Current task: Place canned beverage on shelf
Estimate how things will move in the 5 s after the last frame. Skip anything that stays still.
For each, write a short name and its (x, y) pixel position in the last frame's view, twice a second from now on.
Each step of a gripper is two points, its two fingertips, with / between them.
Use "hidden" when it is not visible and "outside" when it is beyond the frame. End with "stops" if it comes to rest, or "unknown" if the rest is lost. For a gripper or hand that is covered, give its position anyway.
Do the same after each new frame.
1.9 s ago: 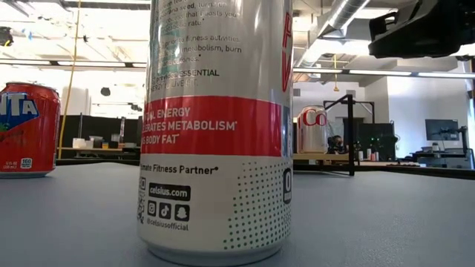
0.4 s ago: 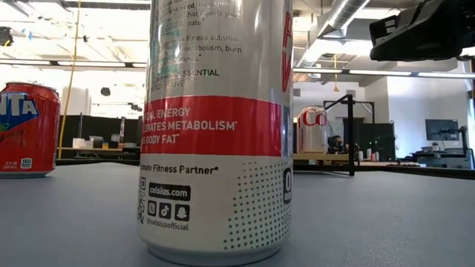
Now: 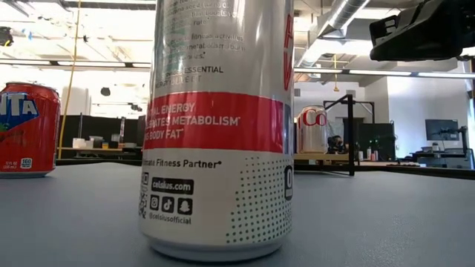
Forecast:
white Celsius Peach Vibe can: (219, 125) (235, 96) (239, 58) (246, 108) (239, 125) stops
robot's left gripper: outside outside (243, 19)/(252, 9) (250, 73)/(255, 63) (244, 89)/(248, 75) (242, 80)/(253, 61) (218, 62)/(239, 39) (223, 70)/(247, 51) (227, 79)/(253, 60) (233, 94)/(259, 79) (233, 95)/(251, 84)
robot's right gripper: (374, 55)/(374, 55) (374, 55)/(374, 55) (374, 56)/(374, 56) (346, 73)/(346, 73) (318, 101)/(318, 101) (321, 102)/(321, 102) (321, 102)/(321, 102) (322, 104)/(322, 104) (323, 107)/(323, 107) stops

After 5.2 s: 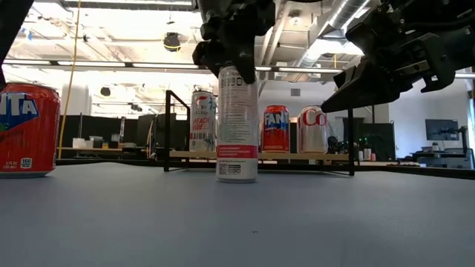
white Celsius Peach Vibe can: (237, 125) (215, 109) (231, 95) (233, 103) (235, 112) (236, 115) (237, 115) (238, 114) (238, 115) (238, 115) (231, 114)
robot's left gripper: (233, 93)/(245, 83) (231, 72)/(216, 55) (244, 55)/(224, 34) (243, 64)/(236, 42) (244, 51)/(258, 30) (220, 46)/(254, 23) (212, 36)/(252, 10) (220, 66)/(262, 45) (222, 68)/(264, 47) (223, 71)/(262, 51) (216, 90)/(254, 75)

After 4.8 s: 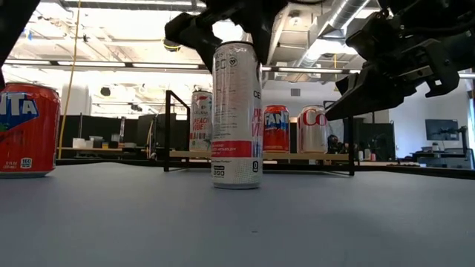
white Celsius Peach Vibe can: (237, 115) (222, 112) (208, 109) (197, 107) (199, 109) (203, 111) (209, 111) (209, 112) (210, 109) (213, 99) (214, 98)
robot's left gripper: (219, 82)/(258, 66) (220, 92)/(249, 81) (209, 87)/(211, 67) (212, 81)/(187, 65) (207, 89)/(191, 72) (199, 90)/(205, 64) (205, 92)/(226, 75) (206, 91)/(226, 76) (205, 85)/(214, 80) (222, 69)/(229, 66) (210, 81)/(219, 79)

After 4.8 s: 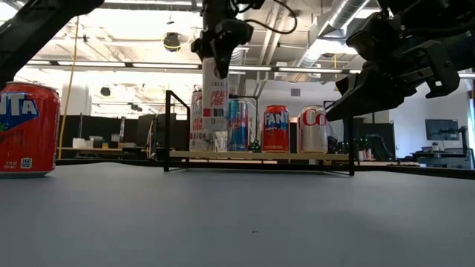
white Celsius Peach Vibe can: (215, 93) (211, 105) (212, 111) (216, 111) (218, 113) (220, 116) (218, 116) stops
robot's left gripper: (213, 80)/(222, 77) (206, 87)/(218, 86) (209, 96)/(221, 94) (211, 96)/(223, 94) (213, 99)/(226, 97) (216, 98)/(230, 96) (208, 97)/(222, 95) (202, 89)/(215, 89) (199, 50)/(212, 49) outside (120, 55)/(125, 55)
robot's right gripper: (329, 117)/(329, 117) (329, 118)/(329, 118) (329, 118)/(329, 118) (329, 117)/(329, 117) (329, 117)/(329, 117) (329, 117)/(329, 117) (329, 117)/(329, 117) (329, 117)/(329, 117) (320, 101)/(320, 101) (256, 91)/(256, 91) (233, 115)/(233, 115)

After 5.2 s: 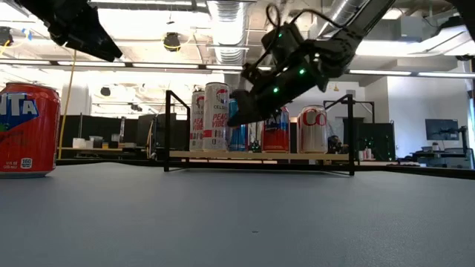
white Celsius Peach Vibe can: (216, 116) (216, 116) (210, 116) (208, 116) (206, 116) (199, 117) (195, 118) stops
robot's left gripper: (118, 57)/(123, 53) (118, 57)/(123, 53) (118, 58)/(123, 53) (117, 60)/(120, 54) (118, 59)/(122, 52) (118, 58)/(122, 52) (119, 60)/(122, 53) (116, 64)/(116, 53) (108, 33)/(100, 1) outside outside
robot's right gripper: (231, 124)/(231, 124) (232, 127)/(232, 127) (225, 120)/(225, 120) (226, 124)/(226, 124) (217, 110)/(217, 110) (209, 116)/(209, 116) (216, 113)/(216, 113) (289, 38)/(289, 38) outside (374, 16)/(374, 16) (373, 22)/(373, 22)

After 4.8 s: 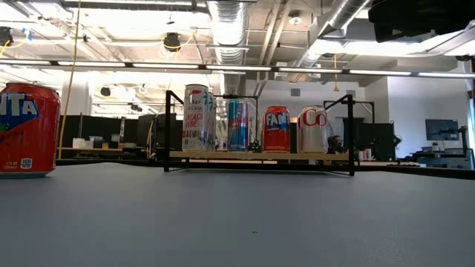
blue and silver Red Bull can: hidden hidden hidden hidden hidden hidden hidden hidden (47, 36) (70, 39) (104, 42)
robot's left gripper: outside outside outside outside outside outside outside outside outside (71, 8)/outside (103, 15)/outside
robot's right gripper: (372, 17)/(372, 17) (376, 29)/(376, 29) (376, 32)/(376, 32) (381, 32)/(381, 32) (382, 34)/(382, 34) (379, 37)/(379, 37) (379, 40)/(379, 40) (379, 40)/(379, 40) (379, 40)/(379, 40) (379, 44)/(379, 44) (378, 47)/(378, 47)

